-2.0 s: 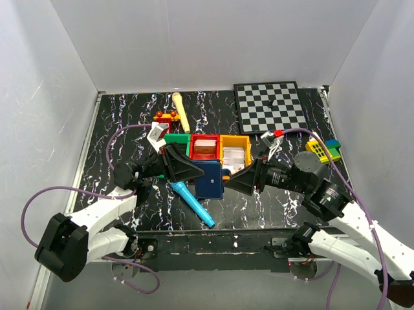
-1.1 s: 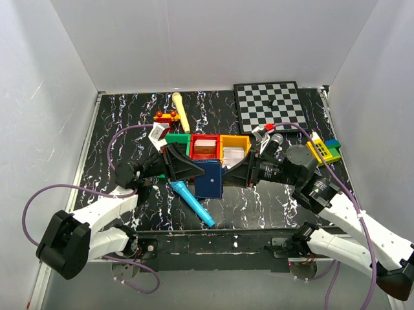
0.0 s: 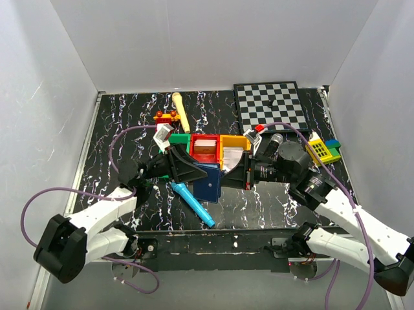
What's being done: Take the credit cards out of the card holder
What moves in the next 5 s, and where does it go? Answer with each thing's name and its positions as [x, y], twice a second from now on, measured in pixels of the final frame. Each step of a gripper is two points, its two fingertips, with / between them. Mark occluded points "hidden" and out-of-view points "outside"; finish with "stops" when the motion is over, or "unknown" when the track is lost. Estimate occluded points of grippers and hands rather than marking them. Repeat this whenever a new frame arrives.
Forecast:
blue card holder: [207, 182] [221, 182] [229, 183] [233, 183] [233, 182] [232, 182] [229, 182] stops
robot's left gripper: [209, 170]/[207, 172] [208, 169]/[214, 171] [214, 175]/[225, 177] [219, 176]/[232, 179] [220, 177]/[234, 181] [222, 178]/[233, 180] [220, 177]/[232, 179] [215, 175]/[228, 178] [213, 178]/[222, 180] [209, 178]/[226, 181] [215, 175]/[233, 178]
robot's right gripper: [218, 181]/[218, 181] [230, 180]/[230, 180] [239, 183]/[239, 183] [240, 182]/[240, 182] [239, 181]/[240, 181] [238, 182]/[238, 182] [238, 181]/[239, 181] [237, 182]/[237, 182] [234, 183]/[234, 183] [236, 184]/[236, 184] [238, 182]/[238, 182]

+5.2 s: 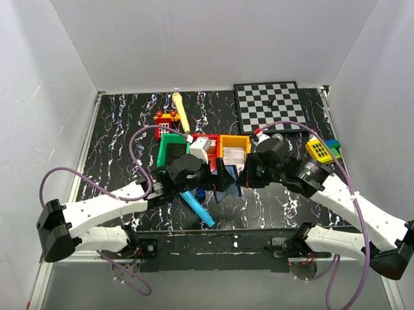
blue card holder: [227, 183] [227, 183] [227, 183] [226, 183] [225, 186] [223, 189] [227, 194] [232, 200] [235, 203] [235, 207] [238, 207]
robot's left gripper: [216, 176]/[234, 179] [216, 175]/[229, 178] [213, 175]/[230, 178] [219, 176]/[225, 178] [215, 179]/[215, 179] [211, 183]/[212, 183] [223, 191]/[223, 191] [228, 196]/[228, 196] [225, 198]/[225, 198] [224, 197]/[227, 198] [211, 192]/[221, 193]
robot's right gripper: [238, 182]/[238, 182] [238, 182]/[238, 182] [238, 182]/[238, 182] [238, 182]/[238, 182] [238, 183]/[238, 183] [242, 185]/[247, 184] [234, 200]/[234, 200] [242, 204]/[242, 204] [244, 203]/[244, 203] [245, 207]/[245, 207] [245, 207]/[245, 207]

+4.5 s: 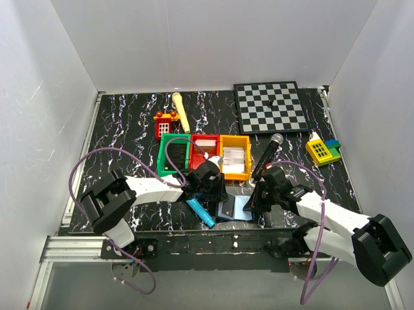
robot's left gripper: [224, 197]/[228, 198] [212, 193]/[221, 193] [224, 187]/[230, 188] [239, 198]/[243, 199] [225, 204]/[229, 205] [233, 194]/[238, 196] [235, 196]/[240, 197] [234, 202]/[238, 203] [225, 208]/[227, 209] stops
robot's right gripper: [245, 207]/[245, 207] [245, 207]/[245, 207] [245, 207]/[245, 207] [246, 207]/[246, 207] [246, 207]/[246, 207] [243, 202]/[243, 202] [233, 200]/[233, 200] [231, 201]/[231, 201] [234, 202]/[234, 202] [240, 205]/[240, 205] [240, 205]/[240, 205]

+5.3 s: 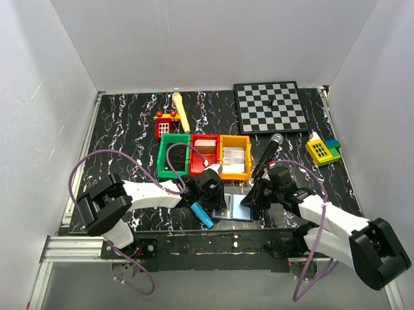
robot's left gripper: [221, 206]/[225, 206] [219, 205]/[224, 206] [218, 205]/[223, 206] [219, 204]/[225, 204] [210, 202]/[217, 203] [208, 205]/[214, 206] [212, 205]/[216, 205] [212, 202]/[218, 203] [220, 199]/[222, 199] [219, 202]/[220, 202] [219, 204]/[220, 204]
robot's right gripper: [241, 201]/[245, 203] [241, 195]/[246, 197] [232, 193]/[237, 194] [231, 199]/[235, 201] [227, 200]/[232, 202] stops

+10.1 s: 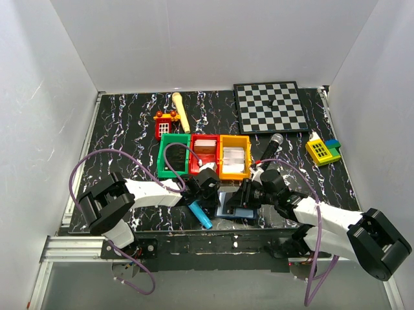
black credit card: [229, 203] [230, 203] [232, 203] [234, 202] [239, 201] [243, 196] [238, 193] [222, 207] [220, 211] [214, 202] [207, 190]
robot's left gripper: [220, 205]/[220, 205] [220, 205]/[220, 205] [220, 205]/[220, 205] [220, 205]/[220, 205] [220, 205]/[220, 205] [215, 204]/[221, 204] [218, 178]/[228, 184] [209, 177]/[215, 197] [218, 199]/[218, 205] [218, 203]/[218, 203] [197, 179]/[197, 179]
robot's right gripper: [227, 202]/[231, 203] [229, 202]/[232, 204] [232, 202]/[234, 203] [234, 201]/[235, 202] [238, 201]/[238, 201] [245, 195]/[245, 195] [243, 186]/[243, 186] [221, 207]/[221, 207] [220, 209]/[220, 209] [221, 212]/[221, 208] [222, 199]/[228, 186]

